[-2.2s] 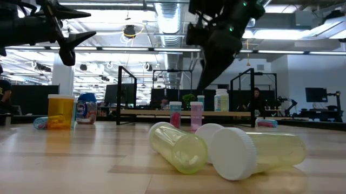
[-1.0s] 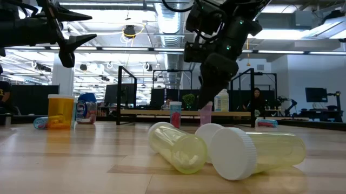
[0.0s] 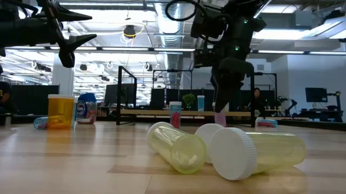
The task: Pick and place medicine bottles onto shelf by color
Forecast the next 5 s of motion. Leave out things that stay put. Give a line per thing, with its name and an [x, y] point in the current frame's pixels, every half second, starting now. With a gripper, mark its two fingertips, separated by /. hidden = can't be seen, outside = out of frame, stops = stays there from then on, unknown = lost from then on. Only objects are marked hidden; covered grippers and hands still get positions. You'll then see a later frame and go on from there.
pink pill bottle: [220, 115] [218, 109] [217, 102] [215, 101] [213, 101] [211, 101] [209, 101] stops
robot's left gripper: [97, 35]/[93, 19] [97, 35]/[93, 20] [97, 35]/[93, 20] [97, 35]/[93, 20] [97, 36]/[93, 20] [97, 36]/[94, 21] [97, 36]/[94, 21] [95, 24]/[91, 10] [95, 49]/[98, 38] [87, 65]/[82, 66] [88, 81]/[80, 85]
robot's right gripper: [217, 111]/[215, 111] [214, 89]/[217, 90] [214, 98]/[217, 99] [206, 95]/[209, 95] [208, 96]/[212, 96] [208, 101]/[211, 100] [203, 94]/[207, 94] [202, 71]/[206, 72] [215, 59]/[219, 61] [226, 53]/[229, 55] [242, 46]/[245, 48]

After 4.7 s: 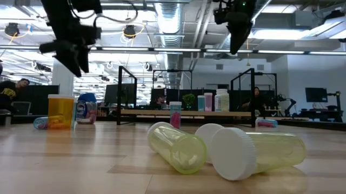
Tums bottle with blue cap: [86, 108] [86, 108] [86, 108] [86, 108] [85, 109] [88, 88] [100, 66] [120, 75] [140, 84] [151, 91] [149, 94]
robot's left gripper: [87, 74]/[80, 78] [92, 82]/[84, 85] [96, 85]/[89, 86] [92, 99]/[85, 101] [86, 109]/[80, 111] [85, 99]/[83, 100] [106, 48]/[109, 48] [146, 54]/[150, 52] [156, 82]/[160, 81] [149, 92]/[153, 92] [151, 93]/[150, 94]
robot's right gripper: [232, 53]/[234, 55] [249, 45]/[251, 47] [263, 64]/[267, 68] [268, 76]/[271, 80] [268, 82]/[271, 85] stops

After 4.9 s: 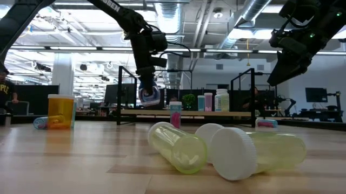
orange pill bottle: [61, 112] [61, 112] [61, 112] [61, 112] [61, 112] [61, 112] [61, 112] [61, 112] [61, 112] [61, 111] [70, 100]
robot's left gripper: [150, 93]/[150, 94] [150, 94]/[147, 95] [150, 94]/[145, 95] [153, 99]/[148, 100] [151, 100]/[148, 101] [154, 75]/[153, 74] [139, 46]/[139, 40] [81, 71]/[93, 68] [58, 95]/[73, 95] [51, 105]/[63, 106] [67, 91]/[79, 87]

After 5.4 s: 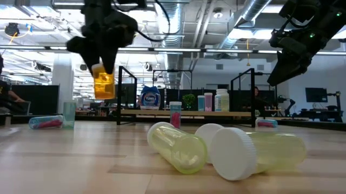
orange pill bottle: [103, 81] [133, 86] [142, 95] [142, 97] [141, 100] stops
robot's left gripper: [98, 78]/[108, 74] [135, 81]/[138, 79] [142, 91]/[138, 90] [142, 93]/[138, 93] [141, 96]/[138, 96] [141, 97]/[137, 97] [147, 79]/[142, 78] [129, 58]/[127, 51] [72, 80]/[78, 79] [69, 101]/[76, 102] [67, 108]/[71, 108]

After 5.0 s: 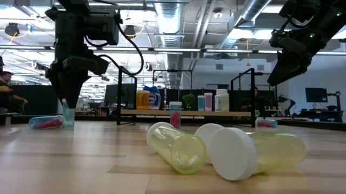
empty teal pill bottle: [69, 113] [84, 104] [117, 91] [148, 95] [157, 98] [156, 101] stops
robot's left gripper: [67, 108]/[71, 108] [83, 100]/[86, 98] [120, 82]/[122, 82] [150, 87]/[150, 87] [159, 95]/[158, 96] [156, 98]/[155, 98] [156, 98]/[155, 98] [157, 89]/[156, 89] [146, 58]/[146, 54] [84, 82]/[92, 80] [54, 107]/[65, 107]

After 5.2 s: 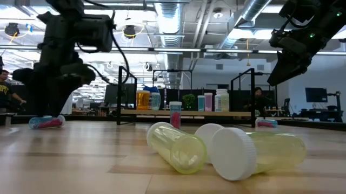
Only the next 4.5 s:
blue pill bottle with pink contents: [47, 122] [47, 122] [63, 114] [125, 62] [163, 28] [174, 11] [180, 14] [183, 28] [181, 32] [180, 34]
robot's left gripper: [40, 117]/[53, 117] [29, 128]/[40, 129] [51, 121]/[55, 121] [131, 67]/[133, 63] [161, 40]/[162, 34] [177, 18]/[177, 11] [183, 22]/[183, 16] [184, 38]/[184, 34] [181, 43]/[181, 40] [180, 44]/[181, 40]
robot's right gripper: [267, 83]/[271, 86] [267, 83]/[271, 86] [267, 83]/[271, 86] [267, 83]/[271, 86] [266, 82]/[269, 84] [246, 59]/[250, 65] [229, 22]/[231, 33] [213, 19]/[216, 30] [196, 26]/[198, 35] [181, 23]/[182, 32]

